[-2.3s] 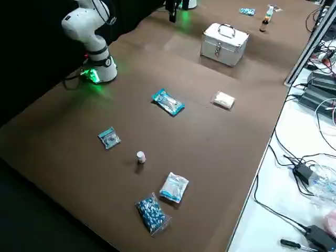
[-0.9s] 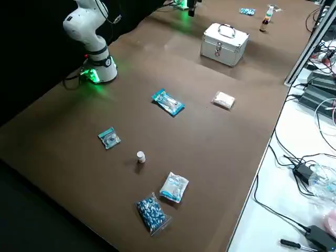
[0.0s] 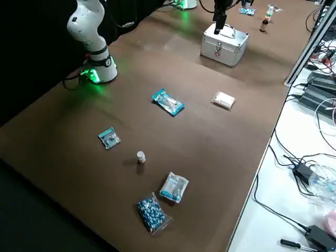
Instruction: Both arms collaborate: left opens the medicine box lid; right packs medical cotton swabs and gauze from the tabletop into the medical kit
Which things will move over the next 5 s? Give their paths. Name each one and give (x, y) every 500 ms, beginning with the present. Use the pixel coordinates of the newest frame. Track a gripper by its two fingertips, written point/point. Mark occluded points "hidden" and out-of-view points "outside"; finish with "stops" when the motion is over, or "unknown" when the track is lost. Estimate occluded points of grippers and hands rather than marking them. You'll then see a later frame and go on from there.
silver metal medicine box with hinged lid: (225, 45) (225, 45) (225, 45) (225, 45) (225, 45) (225, 45) (225, 45) (225, 45) (225, 42) (226, 39) (227, 37)
robot's left gripper: (247, 5)/(252, 2) (240, 13)/(243, 9) (236, 21)/(238, 17) (231, 25)/(233, 22) (229, 28)/(230, 25) (229, 28)/(230, 26) (229, 27)/(230, 27) (229, 27)/(230, 26) (232, 21)/(233, 21) (235, 16)/(236, 15) (239, 12)/(239, 12)
robot's right gripper: (216, 34)/(215, 21) (221, 39)/(214, 26) (228, 41)/(216, 30) (230, 44)/(216, 37) (226, 51)/(213, 45) (222, 49)/(211, 43) (221, 49)/(213, 45) (220, 49)/(214, 46) (220, 49)/(217, 48) stops

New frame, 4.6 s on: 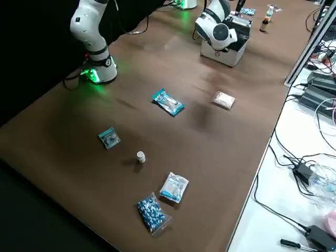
robot's left gripper: (236, 15)/(237, 14) (239, 12)/(239, 11) (240, 11)/(240, 11) (242, 11)/(243, 10) (249, 8)/(251, 6) (258, 2)/outside outside outside outside outside outside
robot's right gripper: (220, 49)/(217, 48) (220, 49)/(217, 48) (220, 49)/(217, 48) (220, 49)/(217, 48) (220, 49)/(217, 48) (220, 49)/(217, 48) (223, 49)/(214, 44) (229, 46)/(215, 40) (233, 44)/(220, 33) (232, 47)/(222, 32) (225, 55)/(217, 39)

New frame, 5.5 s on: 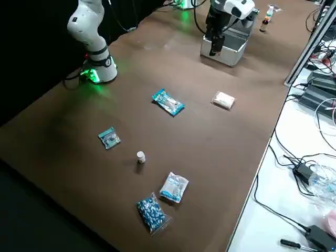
blue cotton swab packet: (168, 102) (168, 102) (168, 102) (168, 102) (168, 102) (168, 102) (168, 102) (168, 102) (168, 100) (169, 97) (191, 73)
robot's right gripper: (212, 54)/(208, 38) (202, 46)/(205, 30) (188, 23)/(195, 8) (189, 39)/(196, 25) (186, 69)/(195, 57) (177, 92)/(186, 81) (170, 104)/(178, 94) (165, 105)/(173, 97) (163, 105)/(170, 98) (166, 100)/(168, 98) (193, 79)/(194, 78)

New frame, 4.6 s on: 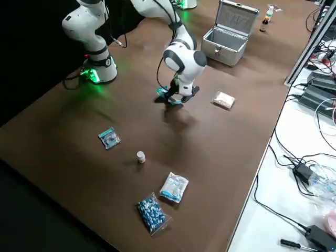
blue cotton swab packet: (170, 96) (196, 67) (223, 38) (222, 38) (222, 39) (223, 41) (223, 43) (224, 44) hidden hidden hidden
robot's right gripper: (169, 97)/(171, 96) (201, 71)/(202, 69) (220, 41)/(222, 40) (221, 39)/(222, 37) (224, 39)/(225, 37) (223, 39)/(225, 35) (225, 42)/(230, 32) (232, 63)/(238, 53) (233, 80)/(239, 69) (228, 98)/(234, 87) (225, 103)/(230, 92)

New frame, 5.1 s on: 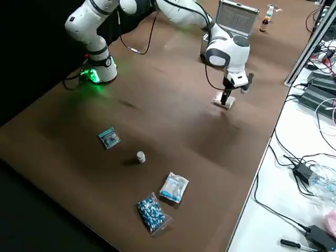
white gauze packet: (224, 100) (224, 100) (224, 100) (224, 98) (228, 71) (232, 45) (231, 39) (230, 34) (229, 36) (230, 44) (230, 48)
robot's right gripper: (224, 104)/(229, 94) (223, 105)/(228, 95) (222, 105)/(227, 95) (223, 102)/(226, 97) (227, 82)/(229, 80) (231, 50)/(234, 47) (230, 29)/(232, 25) (228, 34)/(233, 27) (227, 35)/(234, 25) (231, 43)/(239, 34) (228, 44)/(236, 32)

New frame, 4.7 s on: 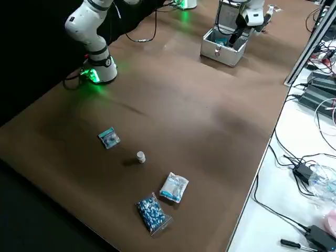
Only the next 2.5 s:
robot's right gripper: (231, 46)/(239, 35) (224, 42)/(233, 30) (211, 30)/(220, 18) (188, 6)/outside (190, 24)/(202, 13) (188, 23)/(201, 12)

